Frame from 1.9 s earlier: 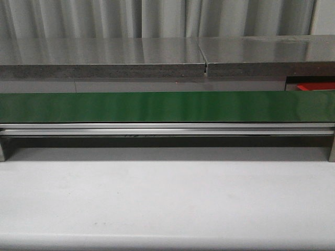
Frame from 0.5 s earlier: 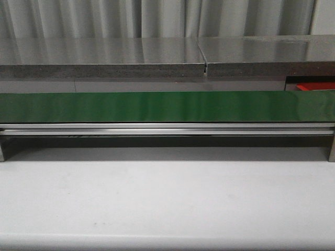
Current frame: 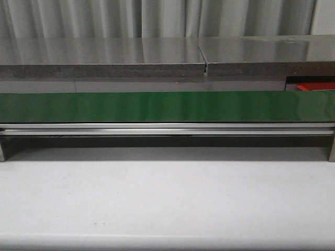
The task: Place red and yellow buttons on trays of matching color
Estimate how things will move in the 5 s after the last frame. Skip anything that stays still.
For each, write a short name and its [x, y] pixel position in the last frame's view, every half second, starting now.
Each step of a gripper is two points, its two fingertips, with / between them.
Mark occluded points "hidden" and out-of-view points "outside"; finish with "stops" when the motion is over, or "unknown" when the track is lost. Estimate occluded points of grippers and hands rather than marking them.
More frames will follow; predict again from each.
red push button: hidden hidden hidden hidden hidden hidden hidden hidden hidden [2, 93] [9, 92]

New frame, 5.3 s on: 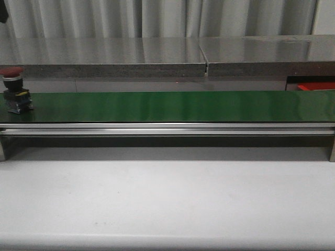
red push button: [16, 90] [33, 90] [50, 90] [68, 90] [88, 90] [108, 89] [128, 89] [146, 89] [164, 89] [184, 89] [203, 89]

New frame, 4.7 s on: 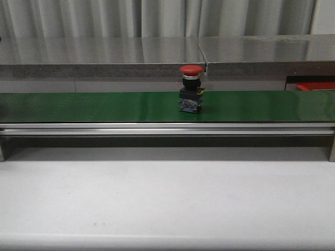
red push button: [192, 89] [211, 89] [230, 89] [250, 89] [269, 88] [290, 88] [310, 88] [327, 88] [332, 85] hidden hidden
yellow push button: hidden [6, 90] [16, 90] [33, 90] [51, 89] [70, 89] [88, 89] [107, 89] [125, 89] [144, 89] [162, 89]
robot's right gripper: outside outside outside outside outside outside outside [322, 73]/outside outside outside outside

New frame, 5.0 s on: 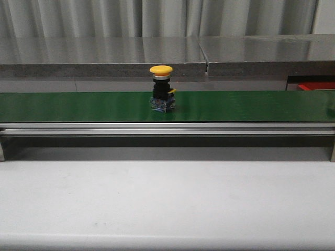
yellow push button: [162, 89] [180, 89] [195, 89] [216, 89] [237, 88] [259, 88] [277, 89] [288, 89] hidden hidden hidden
robot's right gripper: outside outside outside outside outside [290, 75]/[321, 71] [269, 81]/[296, 78] [289, 77]/[306, 76] outside outside outside

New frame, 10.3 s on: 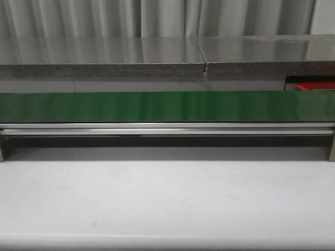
red push button: hidden hidden hidden hidden hidden [1, 93] [10, 92] [24, 91] [38, 89] [57, 89] [75, 89]

